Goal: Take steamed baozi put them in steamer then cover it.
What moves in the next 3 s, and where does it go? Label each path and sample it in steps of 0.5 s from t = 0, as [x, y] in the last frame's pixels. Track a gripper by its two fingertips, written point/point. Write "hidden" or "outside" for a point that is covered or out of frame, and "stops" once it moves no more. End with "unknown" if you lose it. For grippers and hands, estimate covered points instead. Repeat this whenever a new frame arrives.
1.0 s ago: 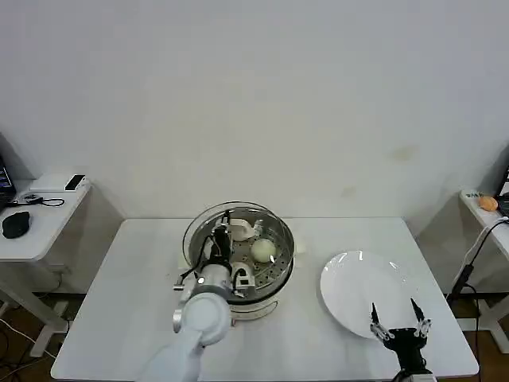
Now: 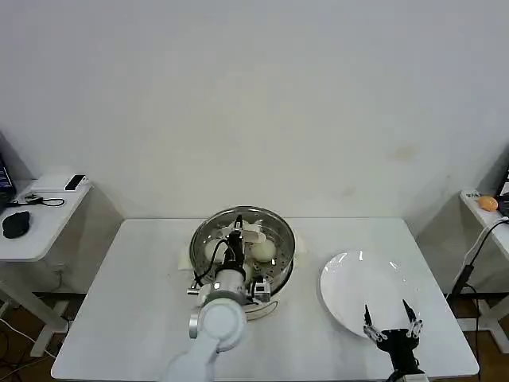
robot's left gripper: [245, 219]/[245, 219] [245, 221]/[245, 221] [245, 221]/[245, 221] [243, 213]/[245, 234] [233, 220]/[238, 241] [183, 233]/[202, 253] [117, 253]/[153, 262]
robot's right gripper: [369, 301]/[401, 298] [368, 302]/[399, 298] [367, 303]/[398, 298] [365, 303]/[396, 298] [362, 306]/[393, 301] [360, 307]/[392, 301] [359, 309]/[390, 303]

